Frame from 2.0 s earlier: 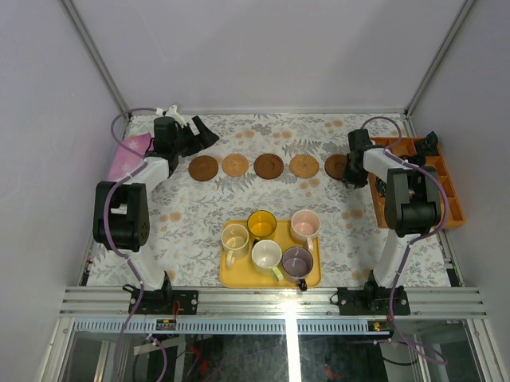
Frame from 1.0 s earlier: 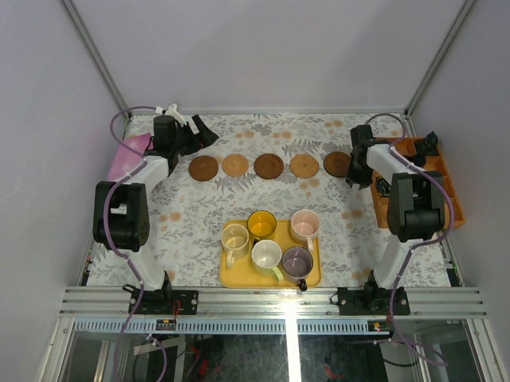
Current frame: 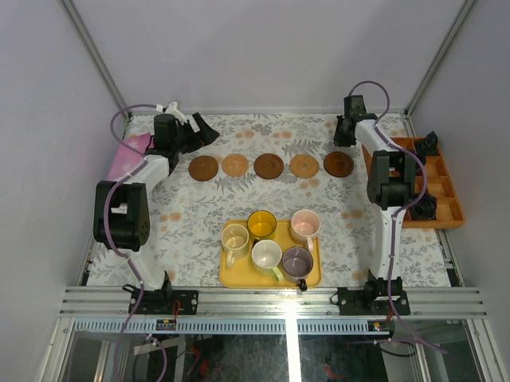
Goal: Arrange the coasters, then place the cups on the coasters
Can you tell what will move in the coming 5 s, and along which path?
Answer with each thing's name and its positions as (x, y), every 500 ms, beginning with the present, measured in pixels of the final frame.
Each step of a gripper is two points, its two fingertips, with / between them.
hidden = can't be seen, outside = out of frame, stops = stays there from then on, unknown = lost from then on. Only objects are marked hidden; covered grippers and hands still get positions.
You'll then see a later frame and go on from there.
robot's left gripper: (200, 141)/(218, 133) (200, 143)/(218, 135) (200, 143)/(218, 135) (200, 143)/(218, 135) (200, 143)/(218, 135) (200, 144)/(218, 136) (199, 140)/(218, 132) (202, 136)/(224, 131) (202, 144)/(224, 139) (202, 154)/(223, 149) (201, 157)/(223, 153)
robot's right gripper: (337, 144)/(339, 145) (333, 142)/(335, 142) (333, 148)/(335, 148) (335, 149)/(336, 149) (335, 150)/(337, 150) (338, 144)/(340, 144) (339, 117)/(356, 119) (326, 156)/(345, 156) (312, 206)/(335, 203) (307, 227)/(328, 223) (303, 244)/(322, 238)

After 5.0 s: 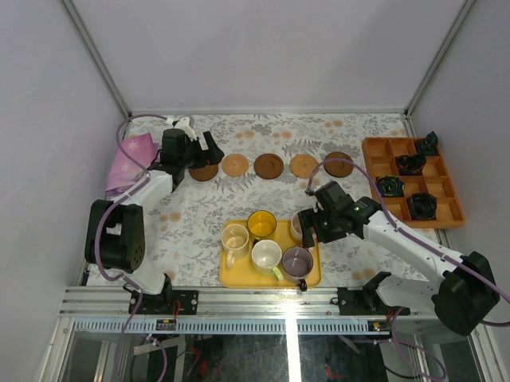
pink mug: (305, 227) (304, 226) (302, 225) (310, 206) (335, 171) (349, 154) (346, 153) (344, 150) (344, 153) stops
robot's left gripper: (201, 157)/(223, 153) (202, 157)/(224, 153) (202, 157)/(224, 153) (202, 157)/(224, 152) (203, 153)/(225, 148) (205, 147)/(226, 142) stops
robot's right gripper: (303, 245)/(322, 239) (304, 245)/(317, 242) (309, 244)/(311, 243) (316, 230)/(319, 229) (337, 190)/(340, 190) (349, 171)/(352, 171) (344, 167)/(346, 167) (343, 165)/(346, 166) (341, 168)/(344, 169) stops

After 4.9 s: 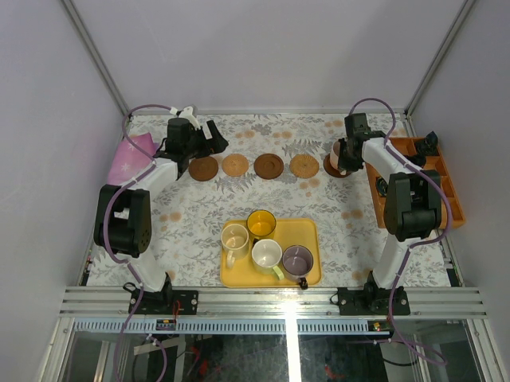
robot's left gripper: (206, 147)/(227, 142) (206, 147)/(227, 142) (206, 147)/(227, 142) (206, 147)/(227, 142) (206, 148)/(227, 142) (206, 150)/(227, 144) (206, 150)/(227, 144) (207, 151)/(228, 145) (208, 154)/(229, 149) (208, 158)/(229, 153) (204, 183)/(222, 178)
robot's right gripper: (341, 170)/(344, 171) (340, 172)/(343, 172) (335, 169)/(348, 171) (336, 167)/(352, 169) (339, 170)/(355, 172) (343, 174)/(358, 176) (338, 169)/(355, 171) (314, 200)/(328, 198) (303, 234)/(314, 229) (299, 251)/(310, 244) (301, 252)/(311, 246)

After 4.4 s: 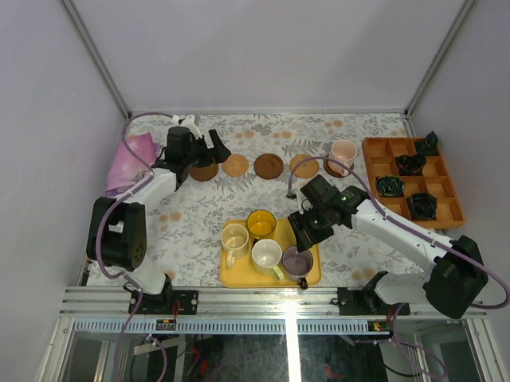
purple mug with black handle: (297, 263) (297, 260) (297, 257) (296, 254) (297, 247) (297, 245) (297, 245) (296, 245) (297, 243) (298, 240) (296, 235)
robot's left gripper: (208, 156)/(230, 151) (202, 178)/(223, 173) (213, 205)/(220, 204) (218, 223)/(226, 221) (220, 228)/(224, 227) (224, 224)/(225, 224) (224, 223)/(226, 223) (220, 217)/(235, 216) (220, 206)/(242, 204) (216, 197)/(239, 193) (214, 195)/(237, 191)
robot's right gripper: (299, 250)/(310, 243) (301, 252)/(311, 246) (302, 248)/(310, 245) (304, 243)/(307, 241) (304, 235)/(310, 232) (301, 232)/(313, 227) (298, 246)/(312, 240) (290, 261)/(312, 249) (296, 262)/(318, 251) (302, 258)/(316, 252) (304, 254)/(308, 252)

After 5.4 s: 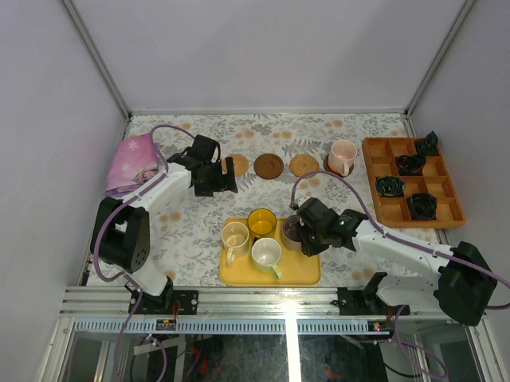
purple mug with black handle: (296, 233) (299, 203) (306, 176) (311, 153) (306, 152) (304, 152) (305, 155) stops
robot's left gripper: (214, 194)/(236, 190) (215, 189)/(238, 184) (216, 168)/(237, 162) (211, 161)/(232, 154) stops
robot's right gripper: (304, 251)/(307, 249) (307, 221)/(310, 219) (317, 184)/(320, 184) (313, 169)/(316, 168) (309, 166)/(313, 166) (308, 167)/(311, 166) (308, 168)/(311, 168) (308, 172)/(311, 171) (309, 172)/(312, 172) (299, 170)/(318, 167) (293, 170)/(313, 166)

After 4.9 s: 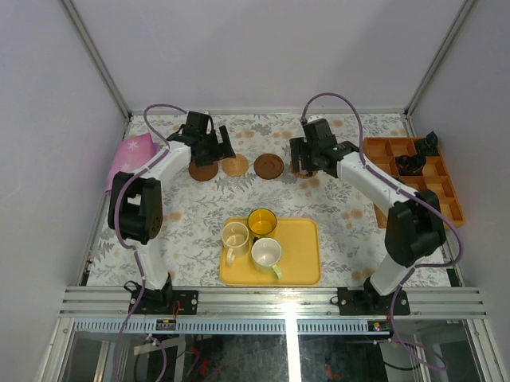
white mug with green handle: (267, 255) (267, 255) (267, 255) (267, 255) (267, 255) (267, 255) (278, 251) hidden (287, 154) (275, 151) (270, 151)
robot's left gripper: (212, 162)/(233, 155) (210, 166)/(232, 159) (213, 168)/(235, 161) (212, 169)/(235, 162) (211, 172)/(235, 166) (211, 175)/(235, 169) (211, 177)/(235, 171) (212, 167)/(236, 160) (208, 166)/(233, 160) (205, 168)/(230, 162) (204, 169)/(229, 164)
robot's right gripper: (295, 166)/(315, 164) (292, 210)/(313, 201) (285, 244)/(302, 228) (275, 266)/(291, 246) (272, 275)/(290, 259) (274, 273)/(282, 266) (284, 279)/(287, 277) (290, 233)/(294, 231) (295, 175)/(299, 174) (278, 167)/(281, 166) (269, 165)/(272, 164)

